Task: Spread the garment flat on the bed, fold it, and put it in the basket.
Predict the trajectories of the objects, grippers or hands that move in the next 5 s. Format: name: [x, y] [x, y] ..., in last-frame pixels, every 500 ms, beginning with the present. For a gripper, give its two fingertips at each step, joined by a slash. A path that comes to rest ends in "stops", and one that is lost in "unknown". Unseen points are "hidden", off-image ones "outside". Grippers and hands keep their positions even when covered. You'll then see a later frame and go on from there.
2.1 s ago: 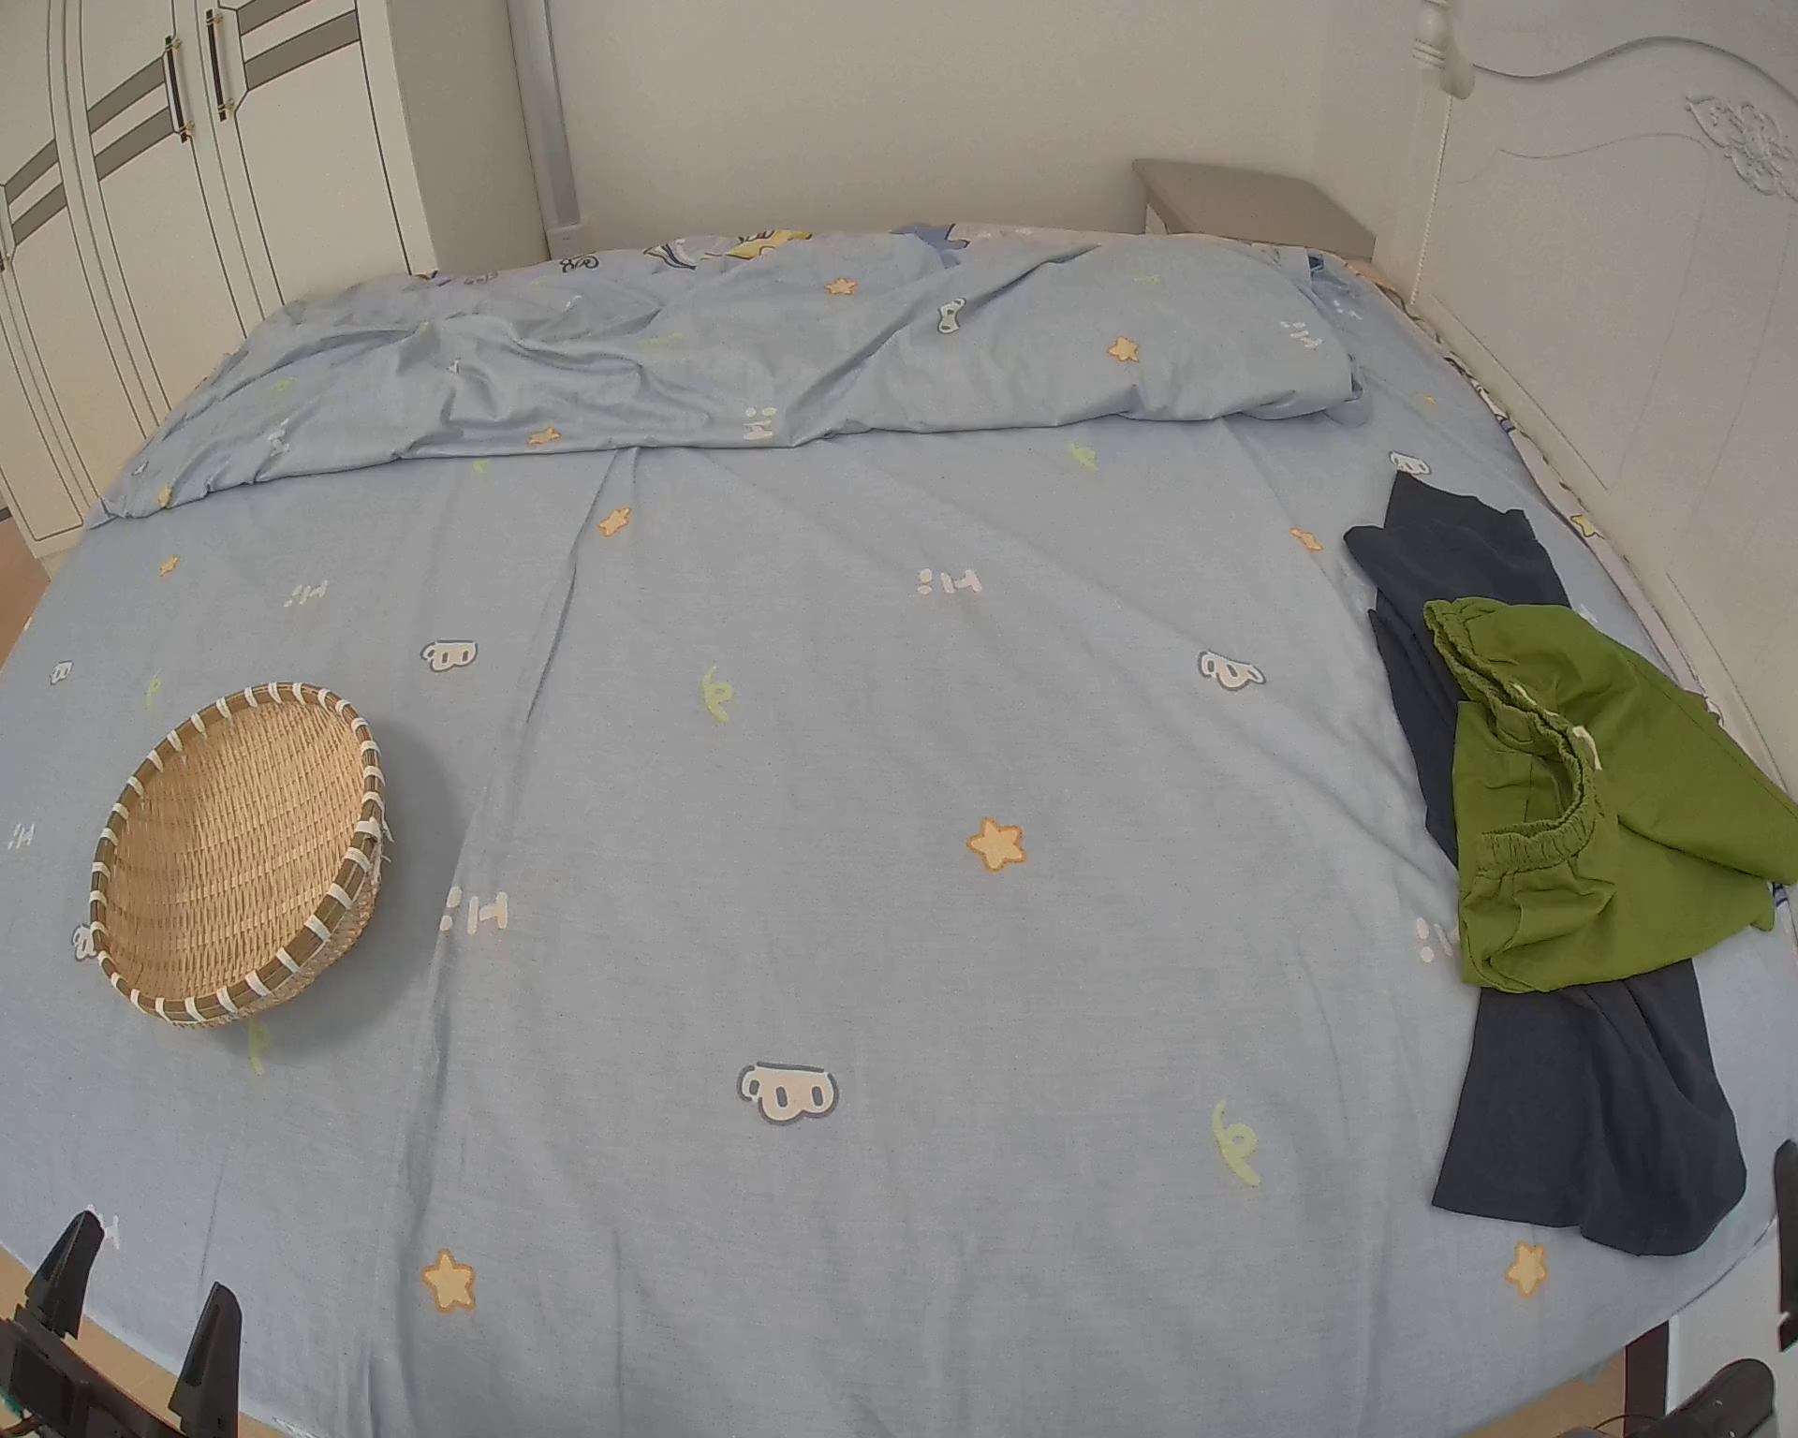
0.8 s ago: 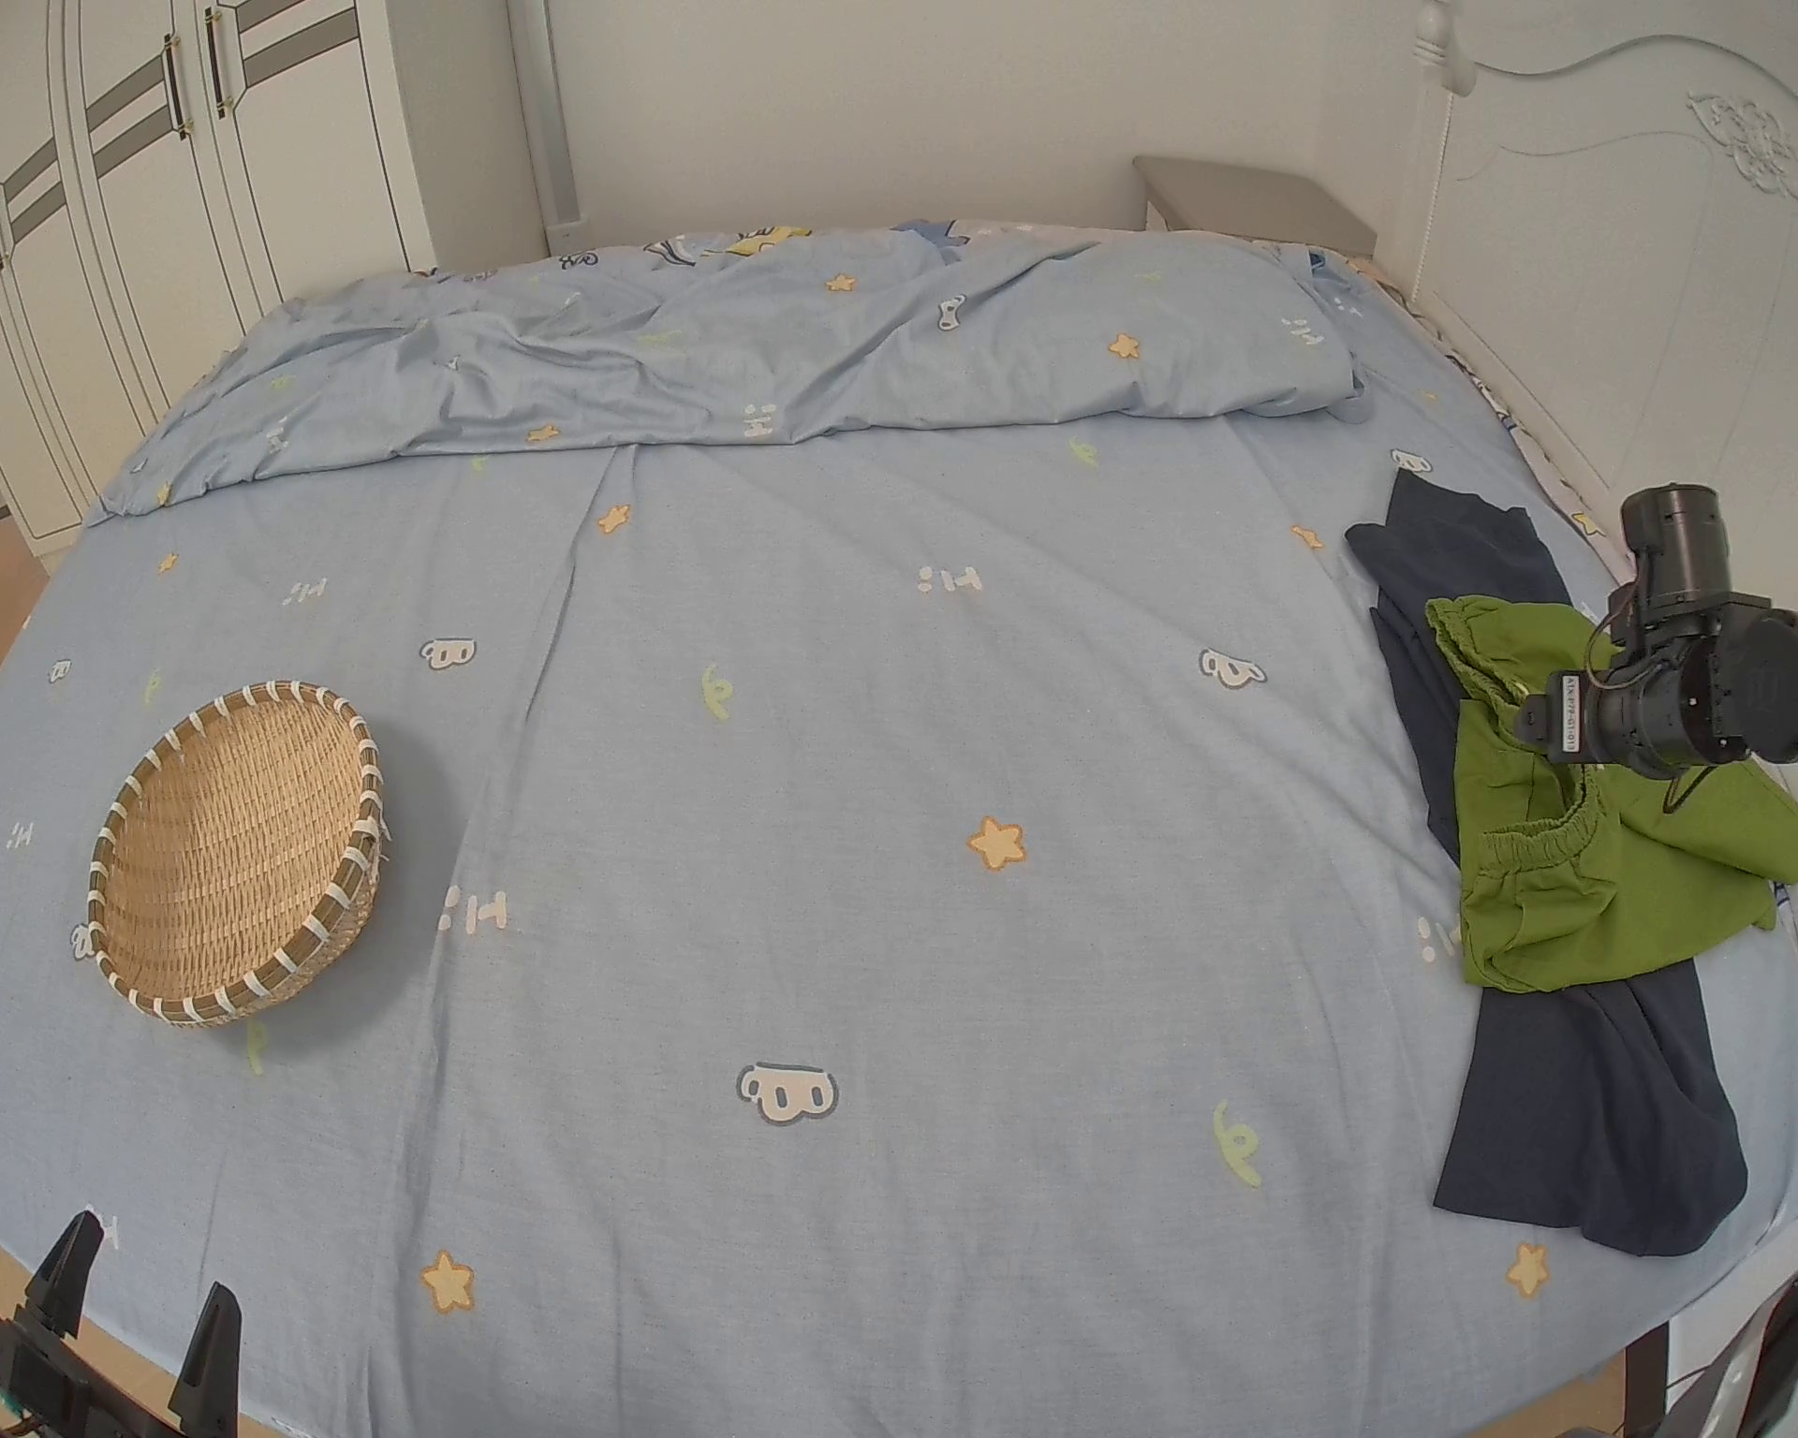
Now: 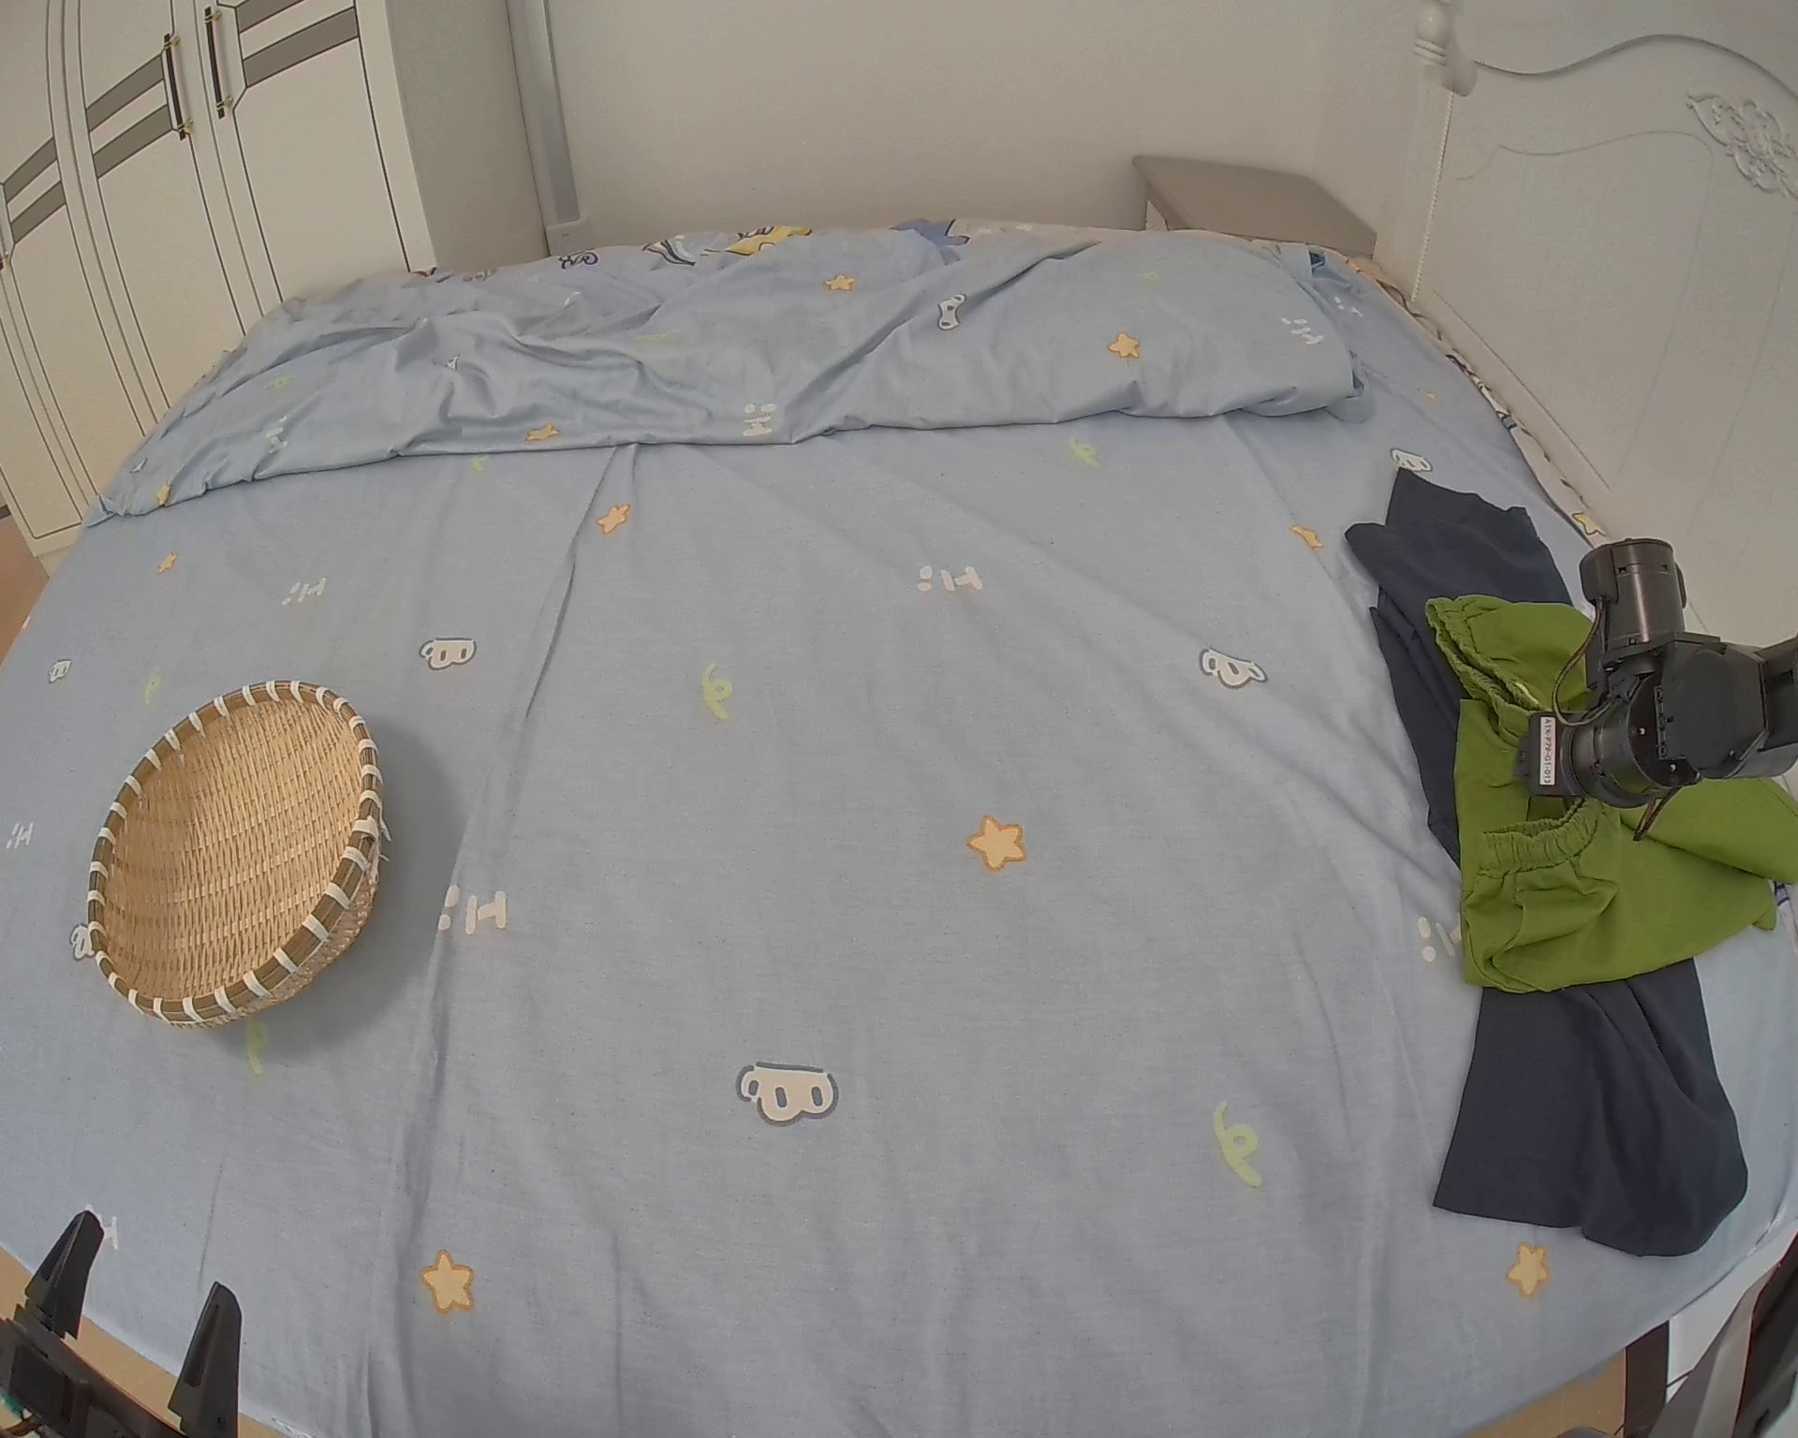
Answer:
green drawstring shorts: [1596, 800] [1596, 795] [1601, 795] [1489, 784] [1254, 895] [1119, 947] [1082, 979] [1062, 983] [1042, 987] stops
robot's left gripper: [87, 1207]/[214, 1281] [87, 1207]/[215, 1282] [87, 1207]/[215, 1282] [87, 1207]/[215, 1282] [87, 1207]/[215, 1282] [87, 1207]/[215, 1282] [88, 1206]/[216, 1283] [41, 1168]/[145, 1278] [190, 1065]/[256, 1155] [434, 1021]/[509, 1039] [561, 1092]/[627, 1112]
robot's right gripper: [1512, 768]/[1606, 767] [1545, 731]/[1558, 731] [1461, 691]/[1475, 695] [1290, 624]/[1308, 631] [991, 586]/[1014, 593] [754, 667]/[827, 679] [660, 836]/[861, 817] [834, 786]/[1017, 792] [1192, 772]/[1310, 810] [1307, 800]/[1401, 841] [1345, 835]/[1432, 874]

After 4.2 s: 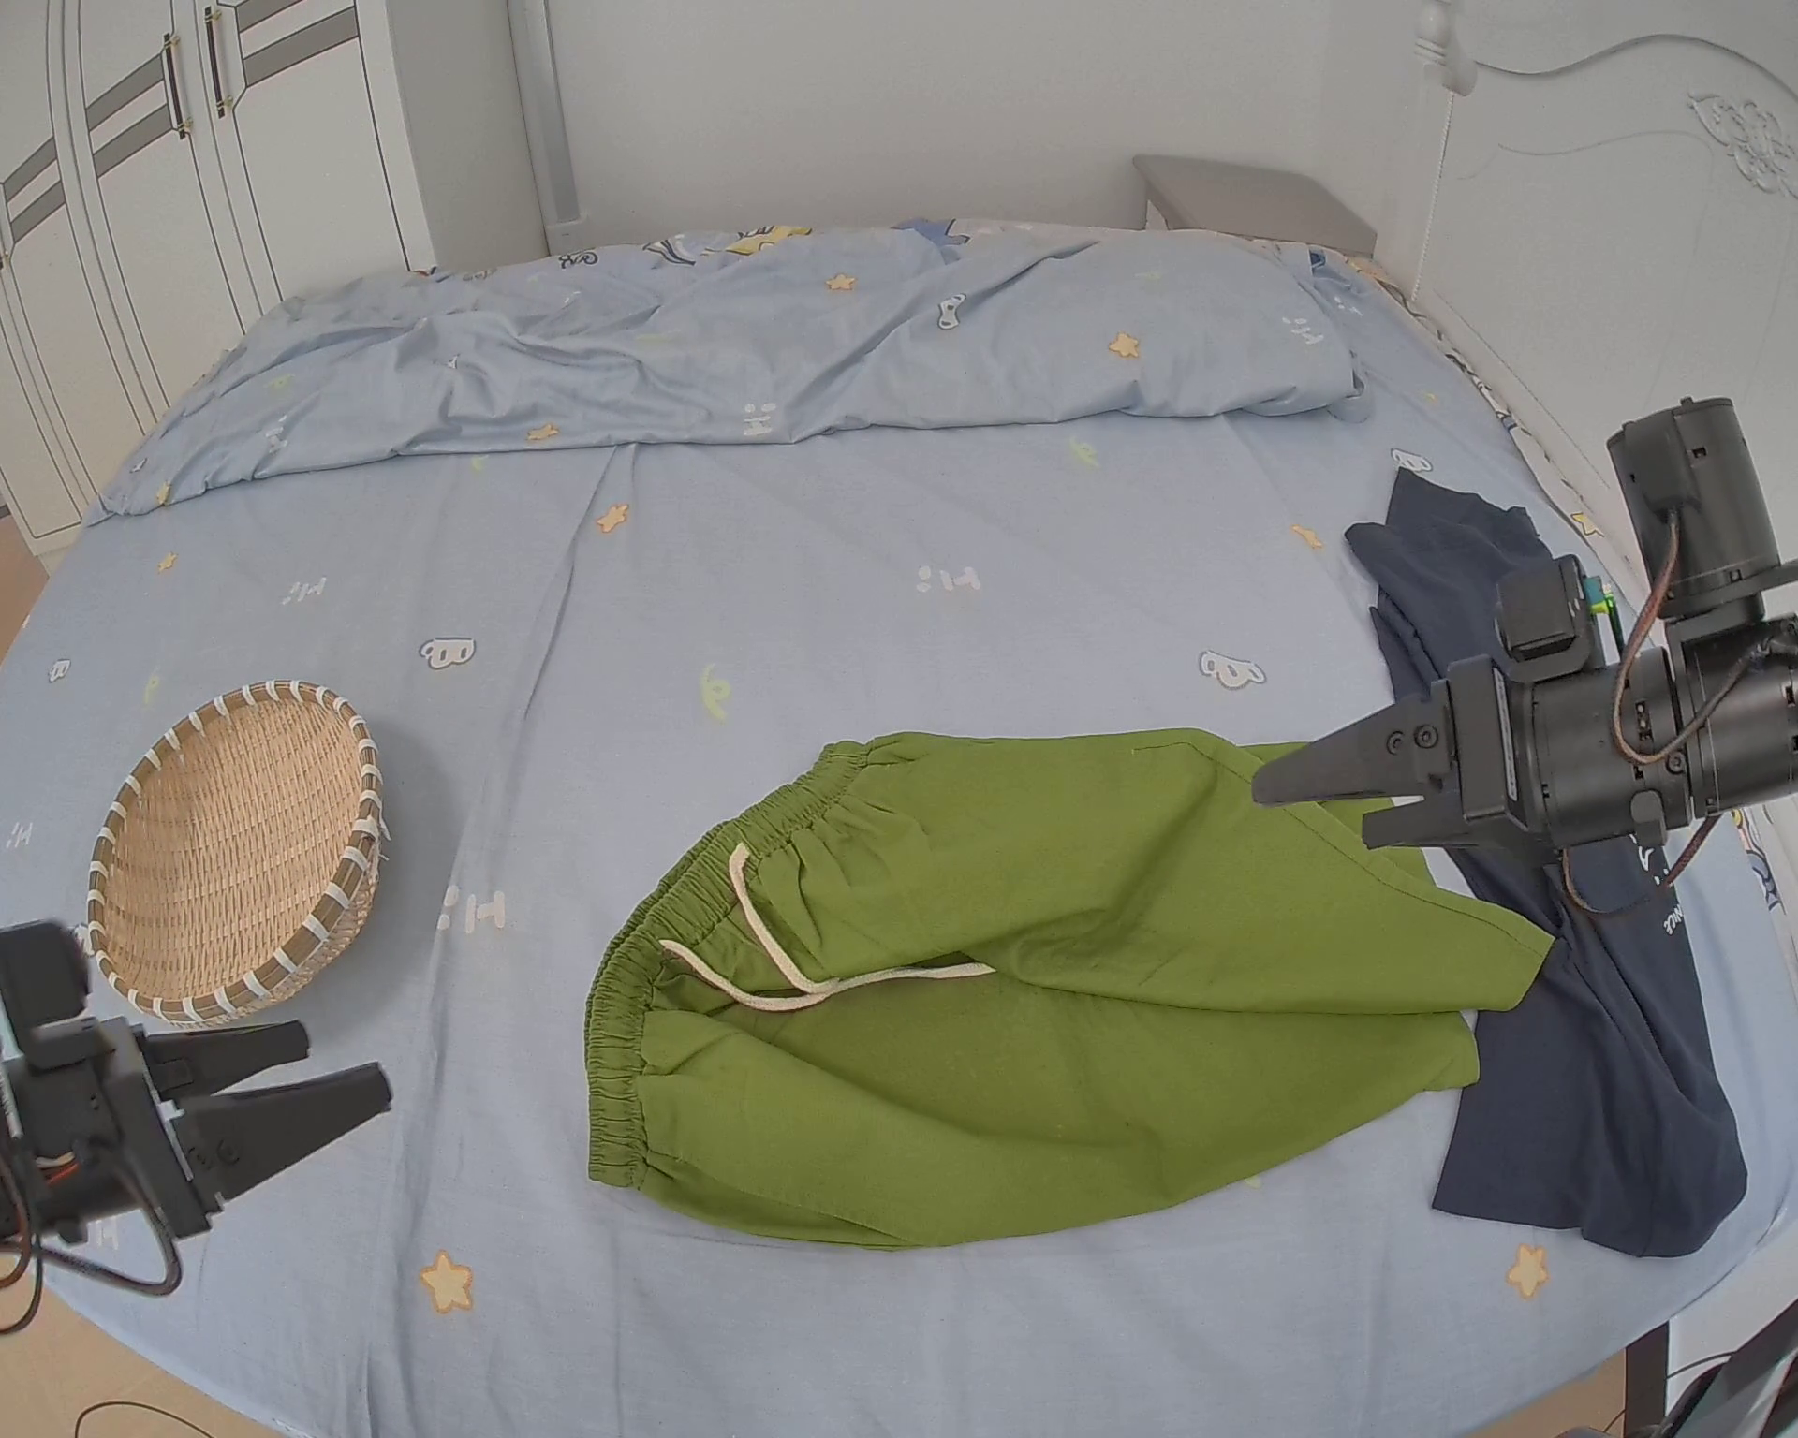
green drawstring shorts: [1034, 989] [1034, 989] [1034, 989] [1031, 987] [1015, 981] [996, 981] [977, 982] [969, 983] [969, 983] [969, 986] [957, 1049]
robot's left gripper: [293, 1021]/[364, 1070] [496, 1046]/[566, 1061] [593, 1110]/[660, 1136] [619, 1120]/[672, 1142] [609, 1122]/[615, 1120] [513, 1074]/[519, 1070] [508, 1058]/[514, 1054] [512, 1058]/[518, 1054] [511, 1056]/[517, 1052] [510, 1058]/[515, 1054] [459, 1157]/[466, 1153]
robot's right gripper: [1252, 788]/[1358, 828] [1329, 817]/[1418, 858] [1348, 840]/[1434, 879] [1348, 841]/[1434, 879] [1346, 854]/[1432, 891] [1349, 1006]/[1426, 1036] [1349, 1103]/[1421, 1113] [1326, 1119]/[1398, 1128] [1298, 1124]/[1371, 1132] [1333, 1132]/[1338, 1133] [1358, 1174]/[1364, 1174]

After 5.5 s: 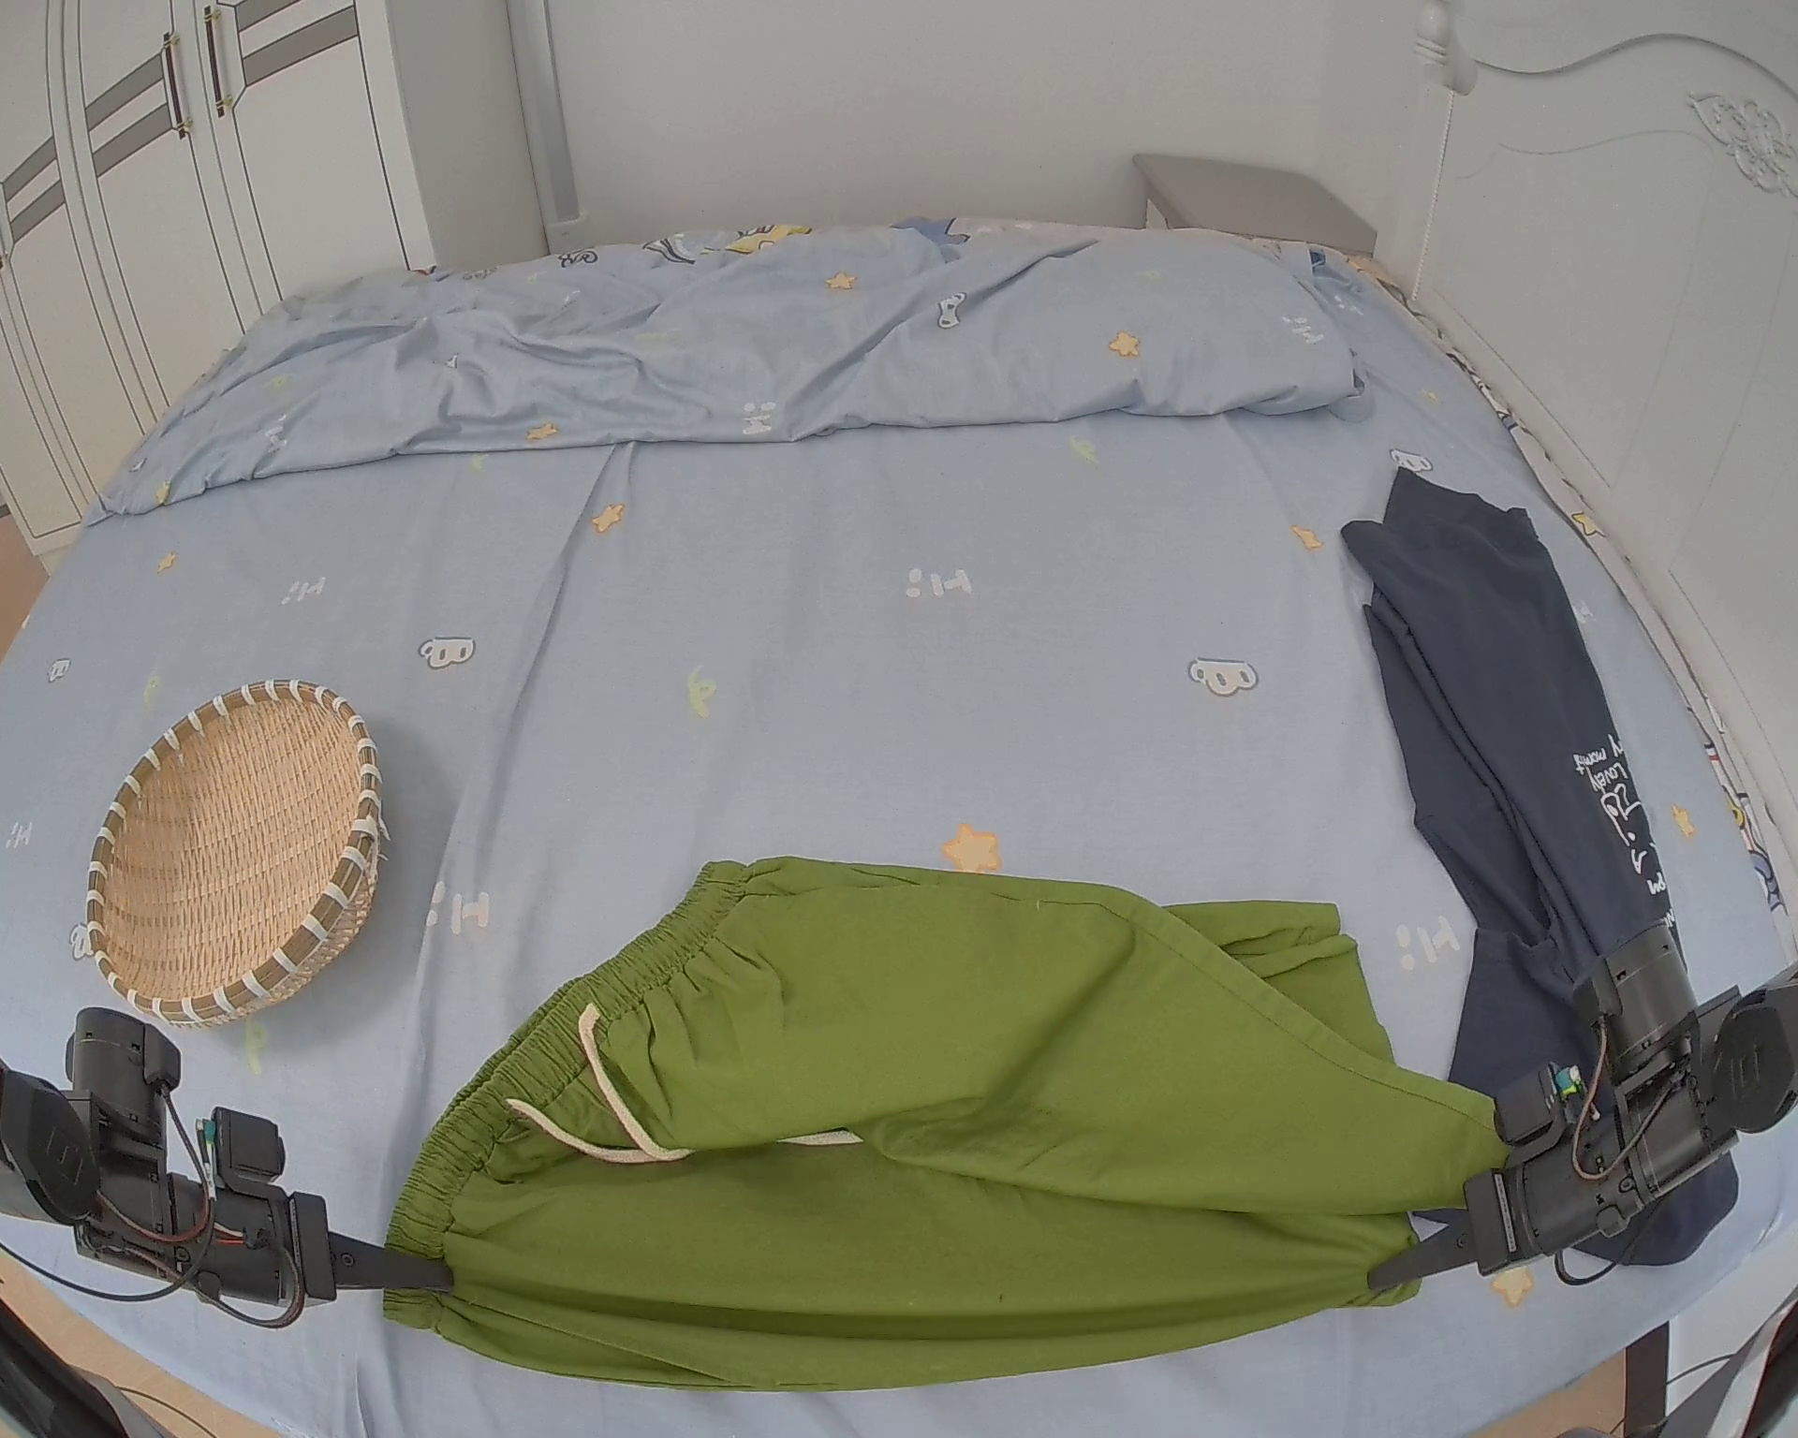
green drawstring shorts: [941, 1137] [944, 1143] [944, 1143] [944, 1143] [944, 1143] [944, 1143] [944, 1143] [922, 1125] [911, 1116] stops
robot's left gripper: [424, 1265]/[431, 1263] [418, 1278]/[439, 1274] [399, 1271]/[459, 1257] [365, 1023]/[425, 999] [532, 829]/[611, 792] [654, 891]/[742, 858] [704, 912]/[739, 900] [674, 854]/[681, 850] [631, 807]/[638, 802] stops
robot's right gripper: [1376, 1275]/[1382, 1274] [1356, 1273]/[1364, 1271] [1326, 1282]/[1400, 1261] [1449, 1188]/[1515, 1161] [1516, 941]/[1572, 924] [1473, 941]/[1534, 928] [1465, 949]/[1527, 936] [1461, 957]/[1523, 946] [1438, 1025]/[1507, 1019] [1399, 1082]/[1473, 1088] [1375, 1073]/[1446, 1083]

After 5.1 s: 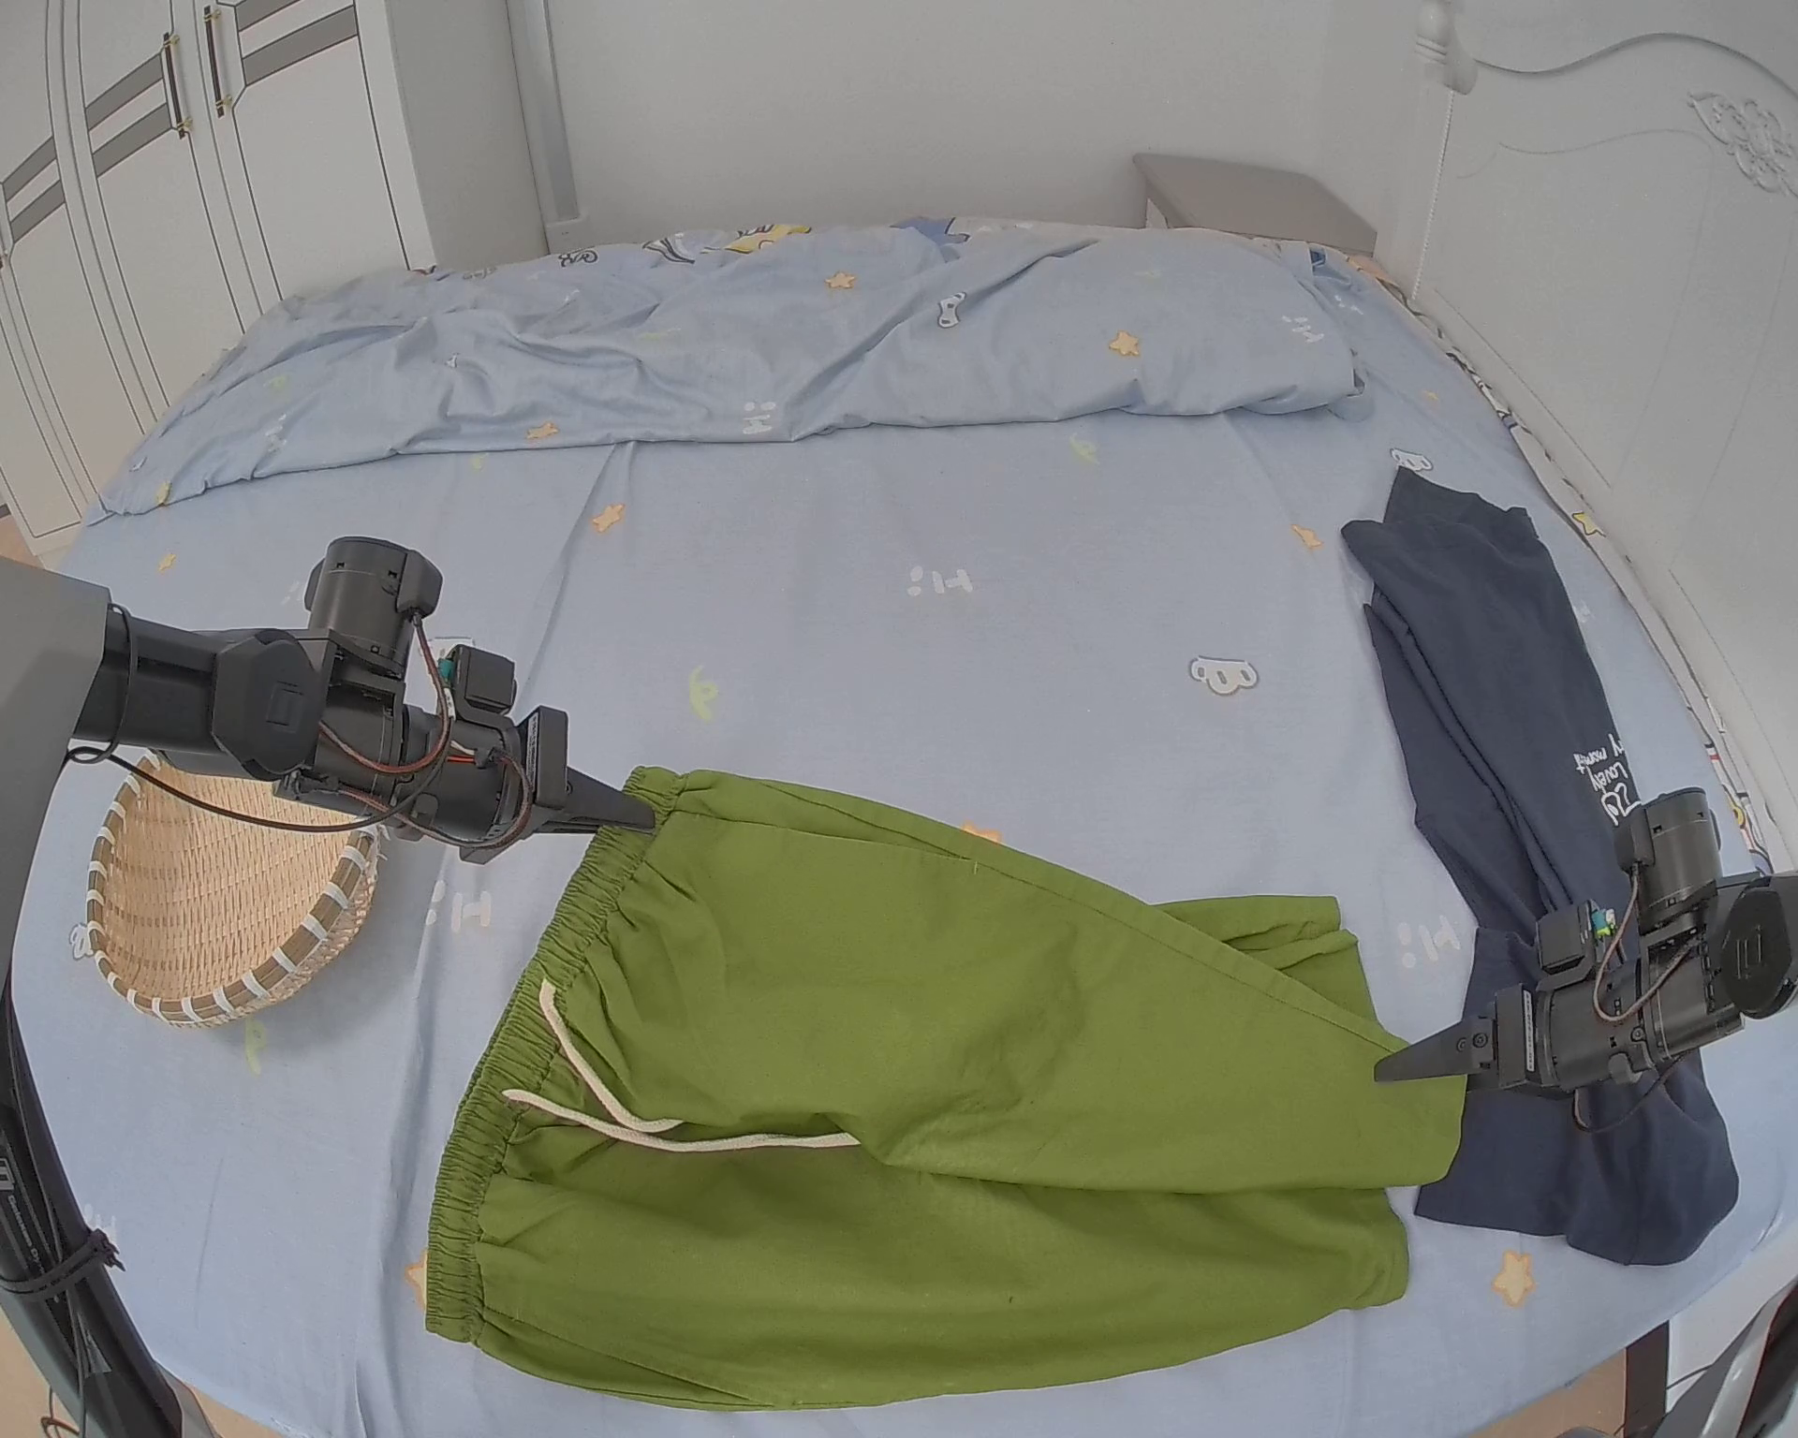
green drawstring shorts: [905, 1109] [905, 1112] [920, 1083] [924, 1022] [922, 977] [917, 958] [911, 948] [910, 985] stops
robot's left gripper: [633, 813]/[640, 809] [631, 817]/[638, 813] [580, 802]/[587, 798] [524, 733]/[531, 729] [481, 686]/[488, 682] [482, 690]/[489, 687] [481, 694]/[488, 691] [473, 693]/[504, 678] [451, 700]/[526, 662] [430, 860]/[509, 818] [431, 1169]/[508, 1144]
robot's right gripper: [1373, 1075]/[1434, 1085] [1409, 1075]/[1414, 1076] [1428, 933]/[1433, 935] [1383, 703]/[1388, 706] [1313, 571]/[1319, 574] [1263, 545]/[1268, 547] [1240, 532]/[1246, 534] [1189, 546]/[1249, 565] [1210, 561]/[1288, 592] [1286, 738]/[1366, 770] [1324, 1055]/[1401, 1054]

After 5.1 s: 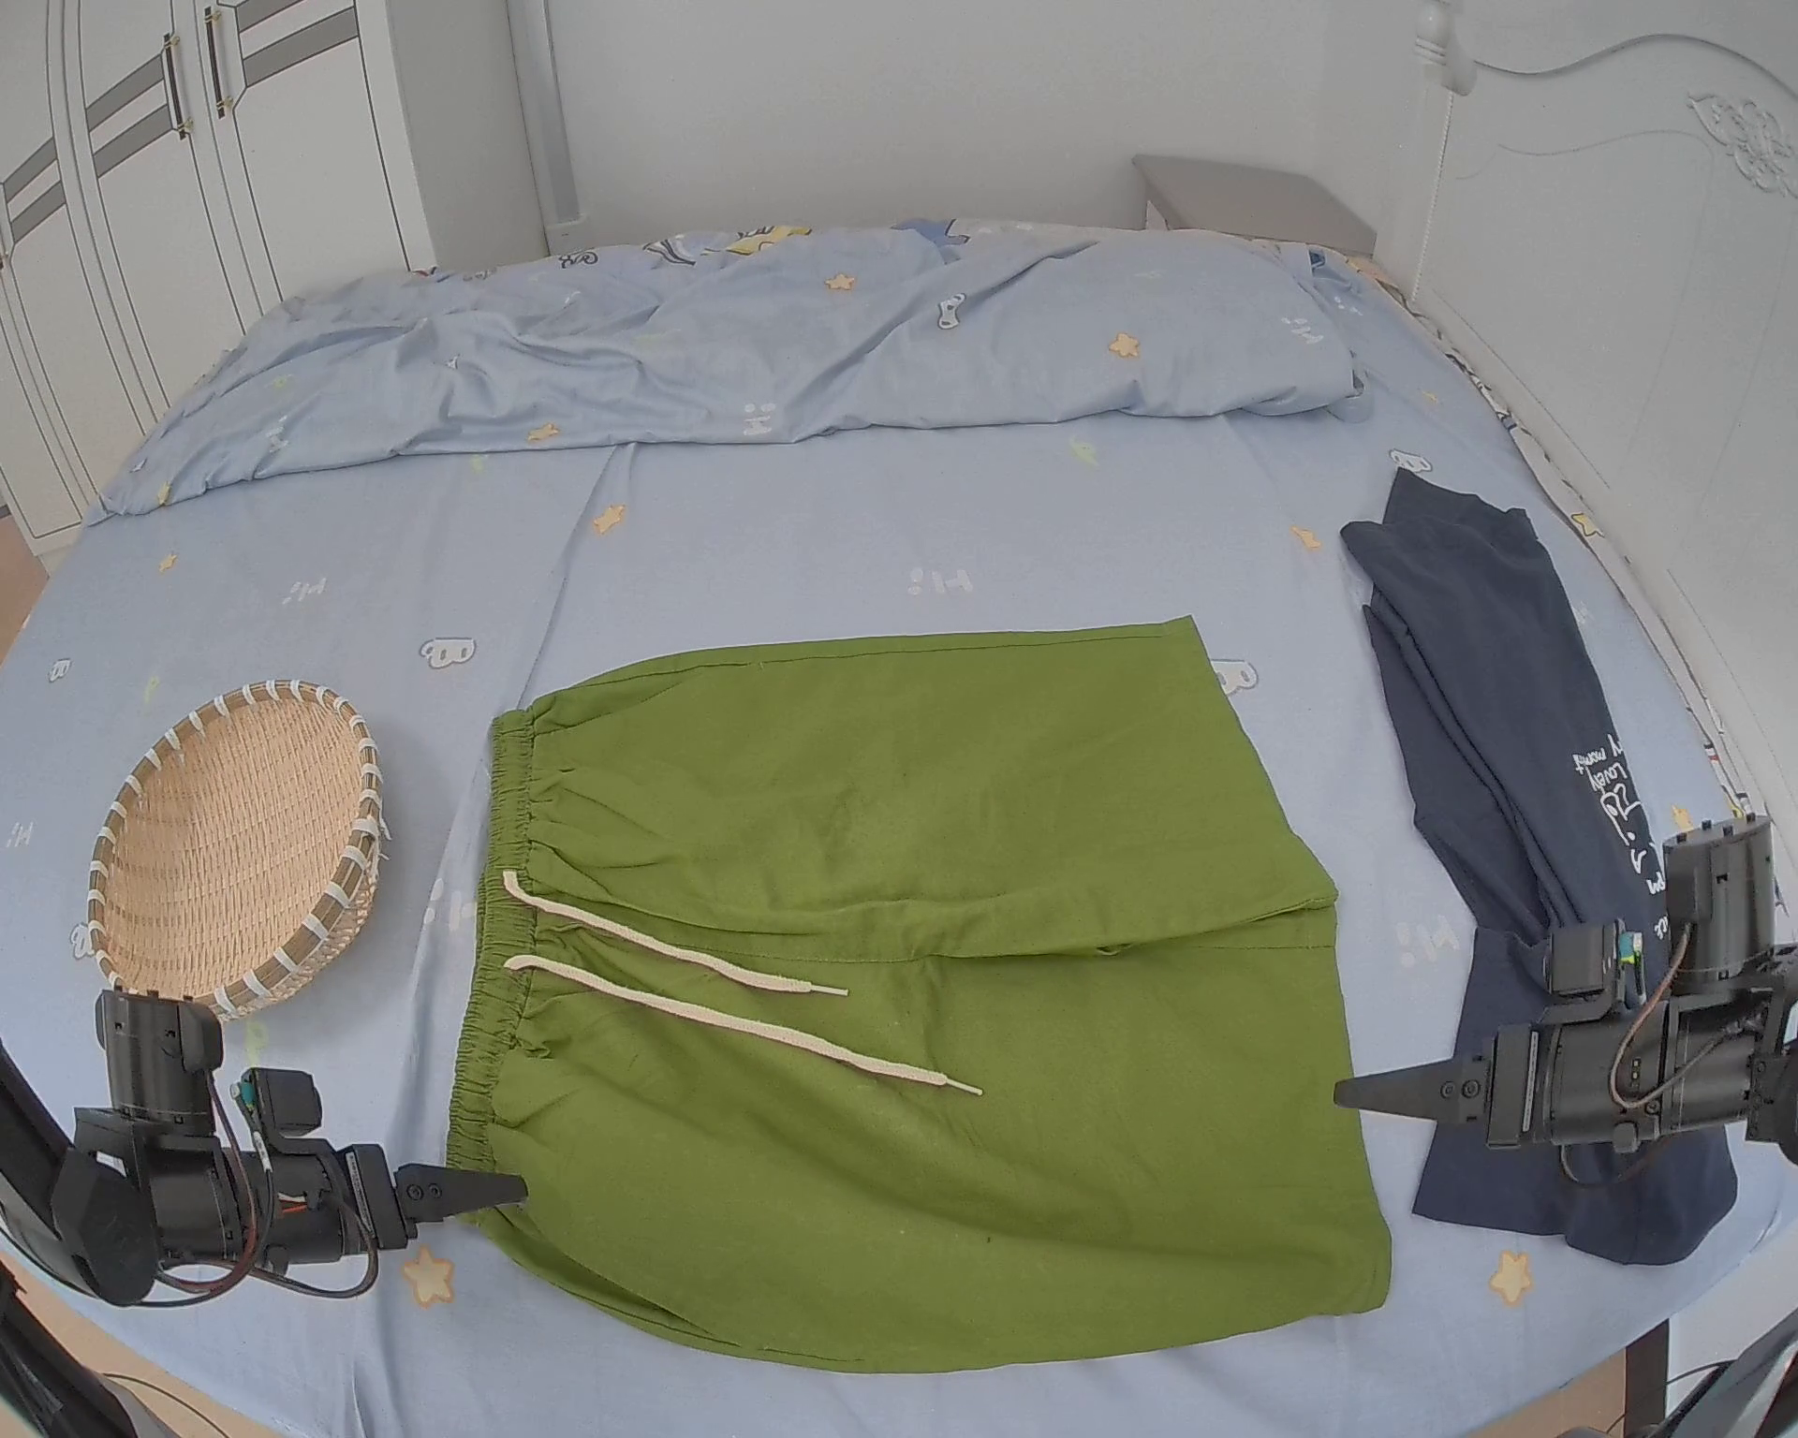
green drawstring shorts: [910, 994] [910, 994] [908, 996] [901, 1003] [896, 1003] [896, 1003] [898, 1004] [901, 1021] [903, 1061] [905, 1057] [911, 942]
robot's left gripper: [433, 1197]/[511, 1178] [461, 1193]/[530, 1172] [487, 1194]/[494, 1191] [437, 1224]/[444, 1222] [428, 1217]/[436, 1216] [433, 1220]/[441, 1219] [434, 1223]/[441, 1221] [435, 1238]/[443, 1236] [419, 1346]/[426, 1345] [400, 1307]/[407, 1305] [352, 1071]/[359, 1064]
robot's right gripper: [1330, 1092]/[1405, 1086] [1347, 1115]/[1417, 1100] [1349, 1125]/[1420, 1111] [1335, 1268]/[1413, 1249] [1296, 1339]/[1370, 1312] [1250, 1303]/[1316, 1281] [1268, 1329]/[1290, 1325] [1315, 1329]/[1321, 1328] [1351, 1389]/[1357, 1387] [1377, 1297]/[1382, 1296] [1410, 935]/[1414, 938]

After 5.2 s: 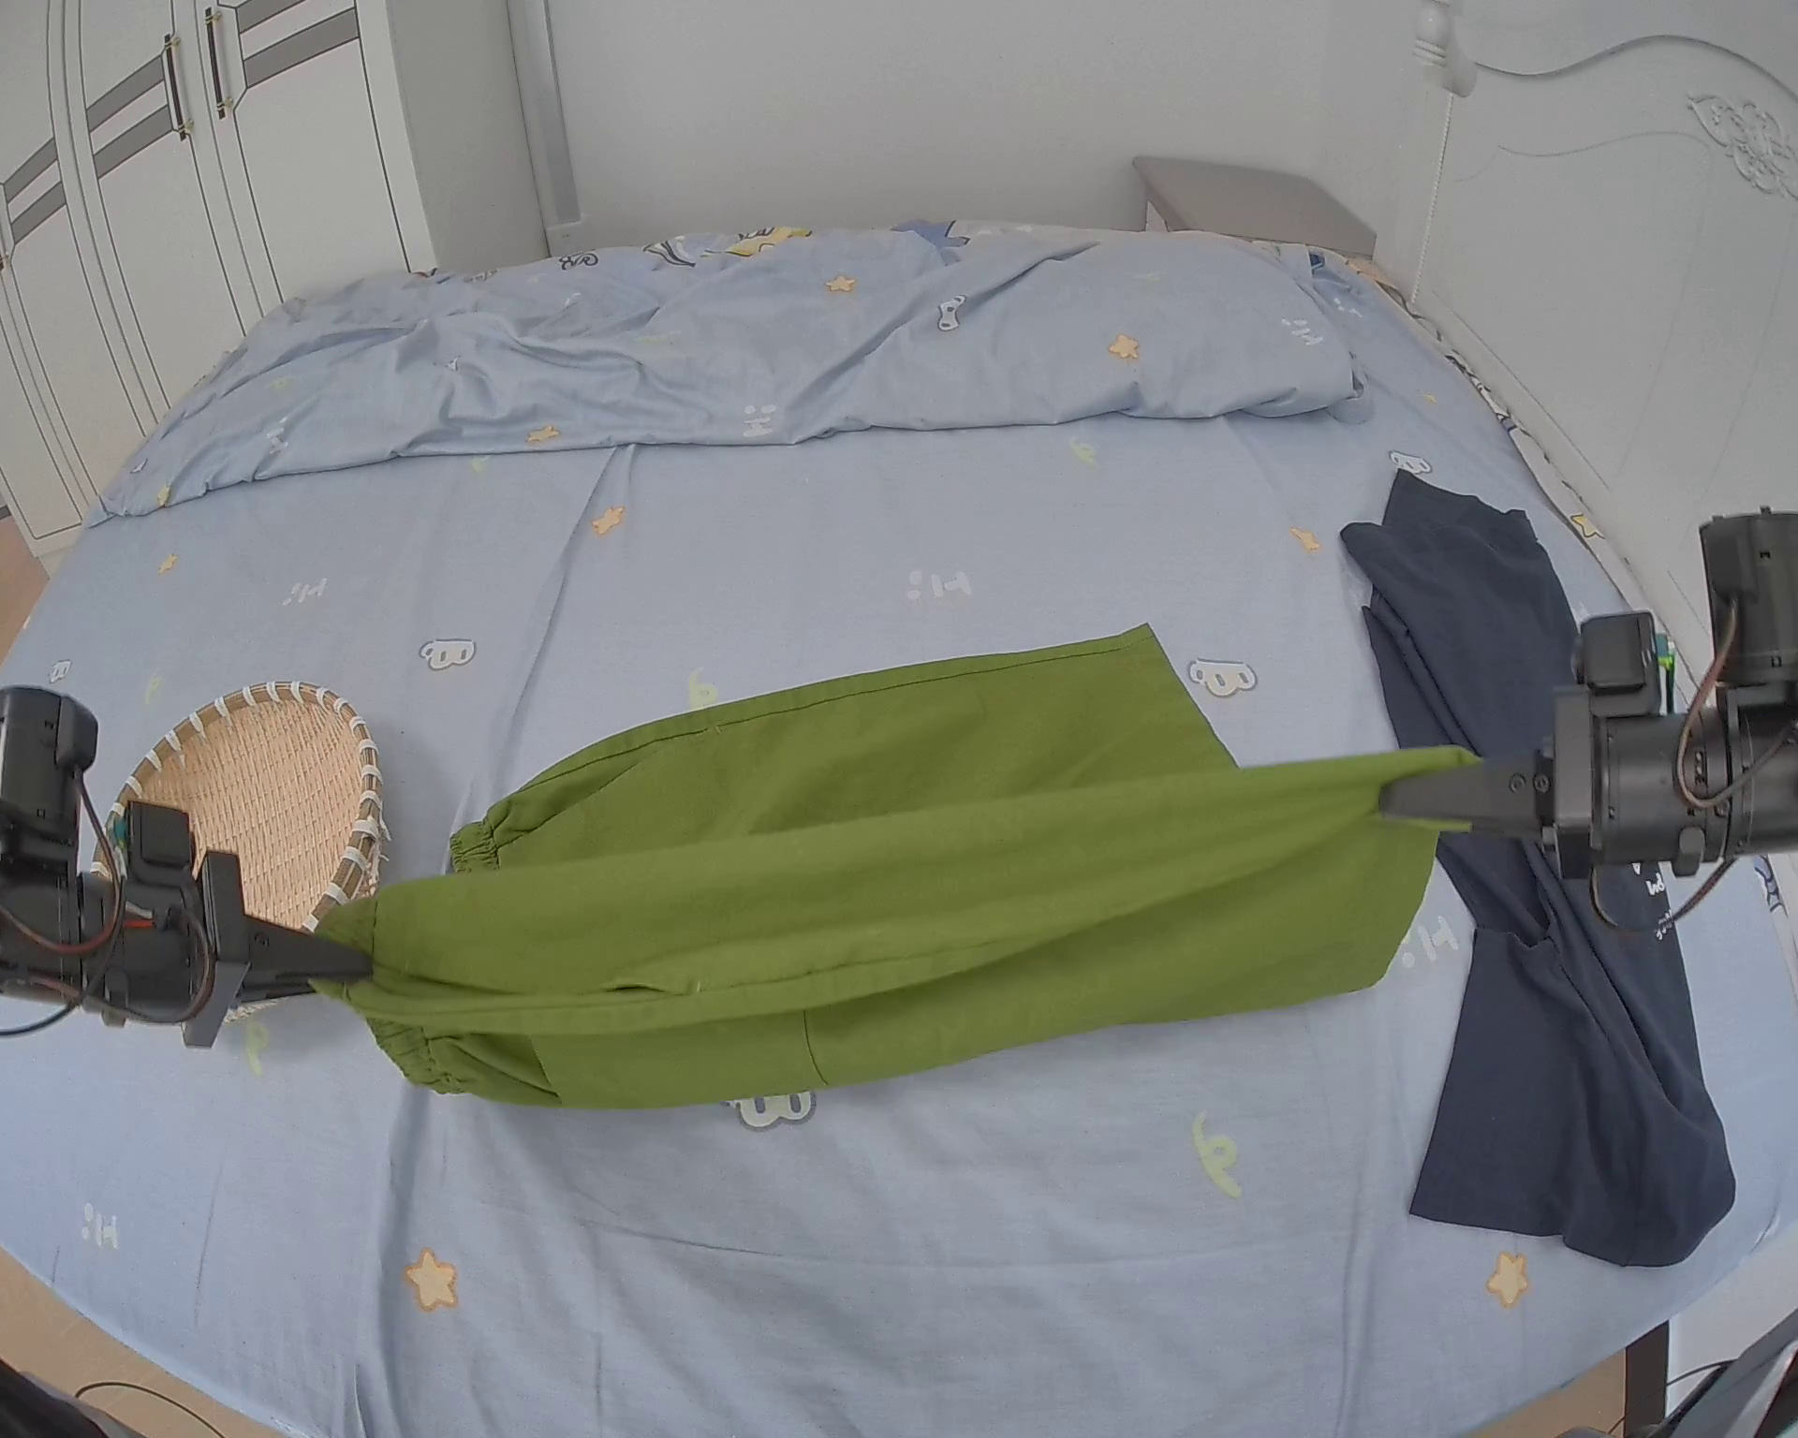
green drawstring shorts: [913, 896] [905, 863] [895, 836] [884, 834] [884, 839] [895, 853] [902, 862] [893, 855] stops
robot's left gripper: [349, 960]/[356, 951] [397, 818]/[403, 808] [395, 809]/[402, 800] [392, 815]/[398, 805] [412, 809]/[419, 800] [409, 837]/[464, 764] [433, 869]/[498, 797] [511, 776]/[574, 700] [495, 750]/[553, 665] [464, 874]/[524, 796] [408, 990]/[477, 943]
robot's right gripper: [1379, 797]/[1384, 802] [1293, 646]/[1299, 651] [1245, 559]/[1251, 564] [1207, 574]/[1213, 578] [1195, 597]/[1201, 601] [1161, 628]/[1187, 639] [1116, 634]/[1192, 668] [1113, 615]/[1188, 654] [1131, 613]/[1206, 659] [1205, 610]/[1279, 685] [1241, 591]/[1314, 679]

